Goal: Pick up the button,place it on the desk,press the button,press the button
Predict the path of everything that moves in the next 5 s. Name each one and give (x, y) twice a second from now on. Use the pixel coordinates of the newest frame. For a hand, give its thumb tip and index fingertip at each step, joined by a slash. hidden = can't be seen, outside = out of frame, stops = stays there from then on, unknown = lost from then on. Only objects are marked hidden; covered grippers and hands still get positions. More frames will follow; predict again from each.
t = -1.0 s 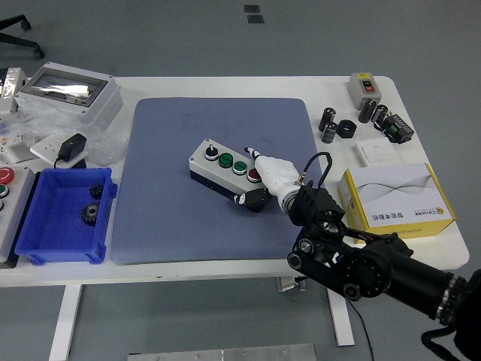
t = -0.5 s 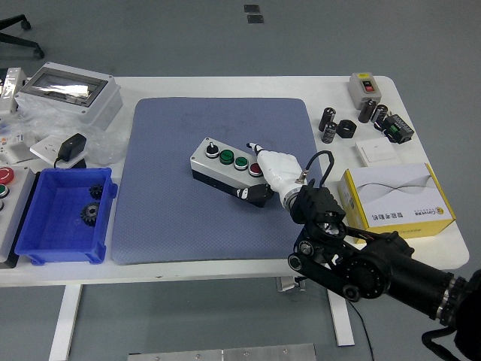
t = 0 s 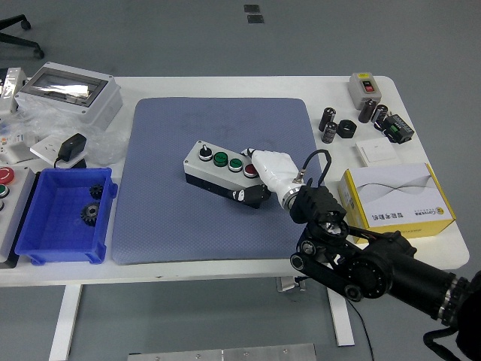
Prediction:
grey push-button control box: (224, 171) (196, 185) (207, 198) (215, 198) (218, 198) (222, 196) stops
white and black robot hand: (228, 195)/(242, 153) (208, 207)/(207, 159) (218, 218)/(212, 172) (226, 218)/(221, 173) (228, 217)/(224, 174) (234, 214)/(224, 163) (243, 210)/(231, 158) (265, 186)/(257, 130) (276, 199)/(260, 157) (275, 204)/(251, 177) (276, 206)/(254, 179)

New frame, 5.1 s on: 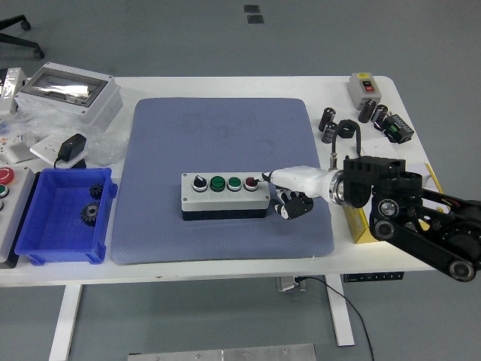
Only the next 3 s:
white and black robot hand: (276, 206)/(254, 179) (258, 146)/(239, 122) (303, 133)/(305, 93) (330, 137)/(337, 105) (348, 135)/(351, 107) (358, 132)/(363, 109) (365, 126)/(369, 102)

